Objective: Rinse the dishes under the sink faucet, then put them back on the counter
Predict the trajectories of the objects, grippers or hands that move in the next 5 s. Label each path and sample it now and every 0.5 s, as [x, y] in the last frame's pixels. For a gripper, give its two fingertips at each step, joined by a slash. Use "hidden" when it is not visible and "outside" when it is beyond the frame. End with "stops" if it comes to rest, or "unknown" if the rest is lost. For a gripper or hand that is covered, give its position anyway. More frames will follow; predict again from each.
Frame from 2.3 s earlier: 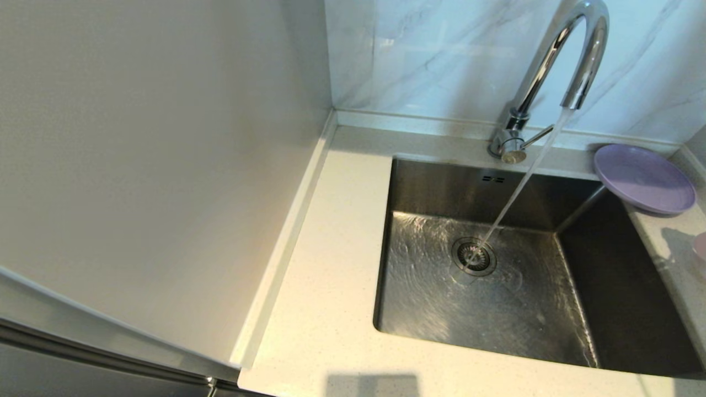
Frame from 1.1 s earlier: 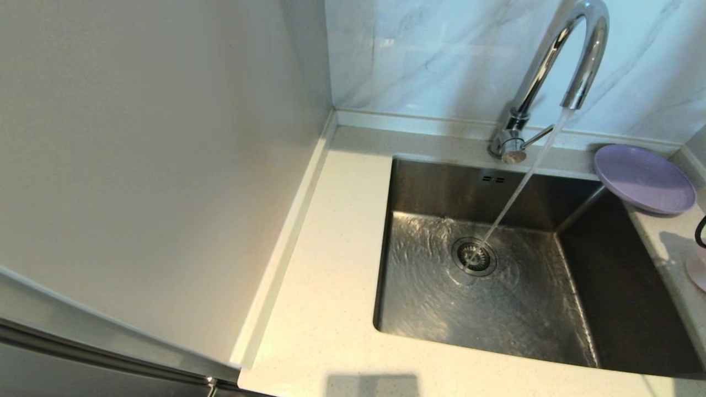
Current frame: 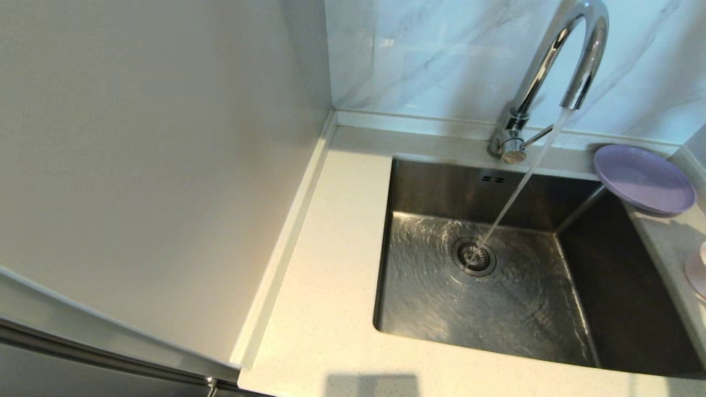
purple plate: [644, 179] [644, 179] [644, 179] [644, 179] [644, 179] [644, 179] [644, 179] [644, 179] [653, 181] [665, 179] [682, 169]
robot's right gripper: outside outside [681, 209]/outside [618, 205]/[670, 181] [599, 207]/[647, 184] [598, 207]/[647, 185] [598, 208]/[647, 186] [595, 203]/[644, 181] [607, 197]/[634, 185] [619, 190]/[623, 188] [639, 179]/[643, 178]

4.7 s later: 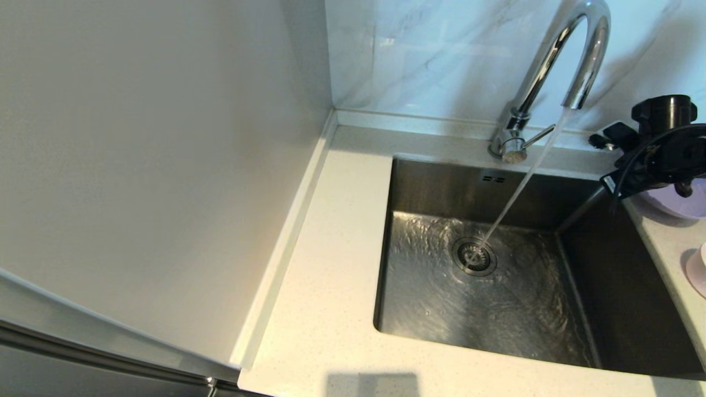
purple plate: [669, 178] [688, 165] [701, 170] [694, 207] [659, 226] [636, 226] [619, 221] [604, 211] [592, 198] [586, 196] [586, 196]
robot's right gripper: [625, 186]/[629, 184] [641, 171]/[646, 170] [670, 157]/[675, 156] [678, 180]/[683, 182] [667, 196]/[670, 198] [640, 219]/[641, 218] [618, 224]/[619, 222] [602, 208]/[604, 206] [588, 196]/[590, 194] [580, 194]/[581, 193] [580, 193]/[582, 192]

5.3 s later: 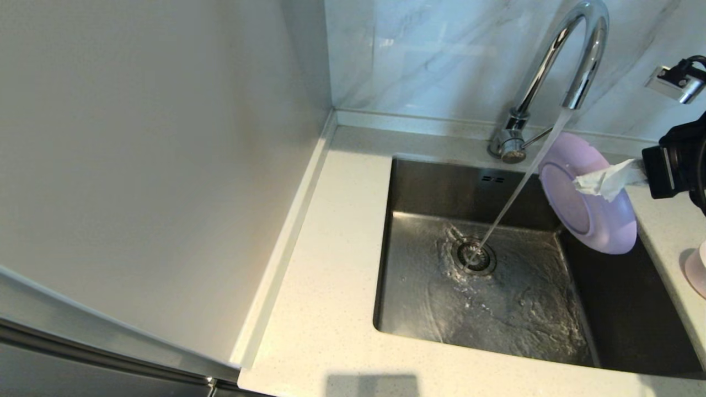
purple plate: [587, 193] [578, 193] [594, 201] [650, 223] [693, 258] [671, 316] [664, 240] [650, 277] [697, 219] [702, 175] [700, 143]
robot's right gripper: [577, 185]/[579, 184] [567, 187]/[569, 186] [573, 188]/[575, 186] [638, 236]/[641, 233] outside outside outside outside/[705, 194] outside [705, 138]/outside [676, 158]/[681, 157]

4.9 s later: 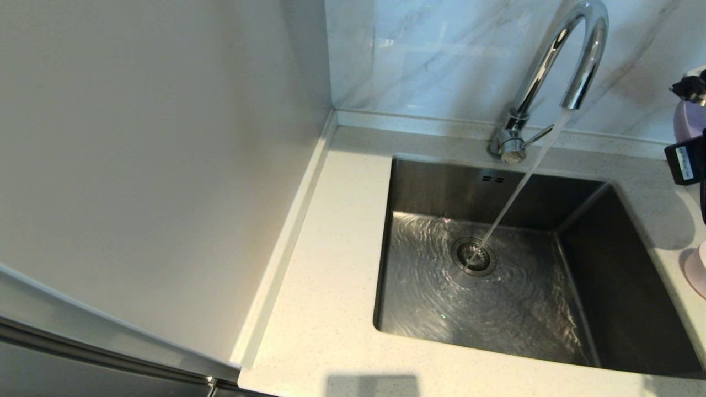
purple plate: [700, 141] [693, 151] [684, 164] [676, 174] [672, 179] [664, 181] [658, 182] stops
robot's right gripper: [677, 156]/[682, 155] [654, 165]/[659, 164] [634, 175]/[638, 174] [626, 177]/[630, 176] [627, 177]/[631, 176] [619, 182]/[643, 176] [610, 184]/[654, 173] [625, 173]/[686, 162] [678, 162]/outside outside [698, 94]/[700, 94]

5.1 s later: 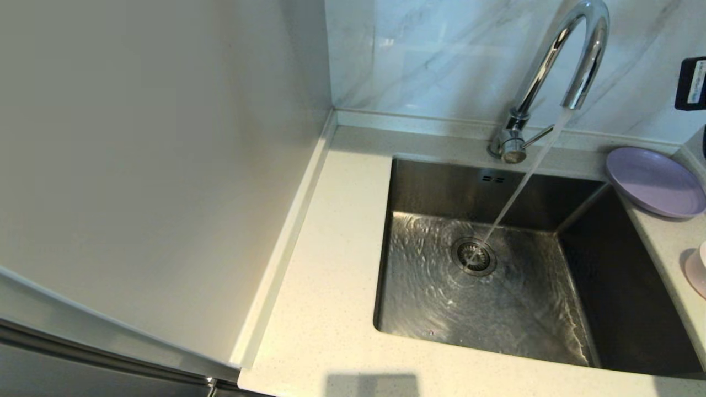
curved chrome faucet spout: [566, 53] [566, 53] [566, 53] [562, 53] [553, 53] stops
robot's right gripper: [686, 84]/[689, 84] [663, 70]/[665, 70] [623, 78]/[625, 78] [591, 79]/[593, 78] [558, 77]/[559, 77] [547, 80]/[548, 79] [620, 93]/[622, 93] [622, 126]/[623, 127] [609, 120]/[609, 121] [581, 116]/[582, 117] [564, 118]/[565, 119]

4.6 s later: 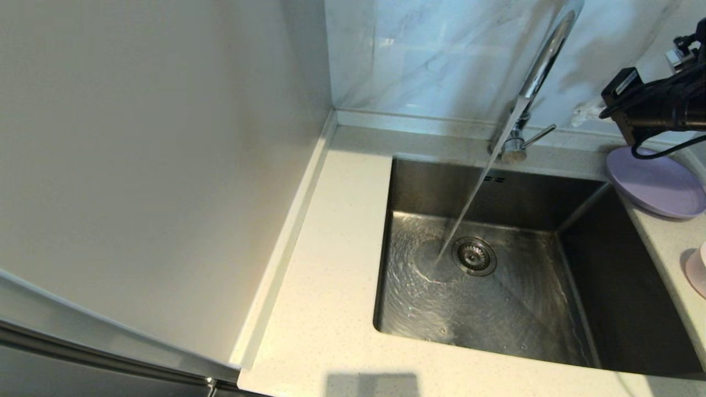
robot's right gripper: [578, 114]/[578, 115] [560, 117]/[561, 118] [553, 126]/[553, 127] [542, 152]/[543, 152] [552, 146]/[553, 147] [575, 142]/[576, 143] [550, 158]/[551, 159] [541, 159]/[542, 159] [545, 149]/[546, 150] [545, 143]/[545, 144] [544, 132]/[544, 133]

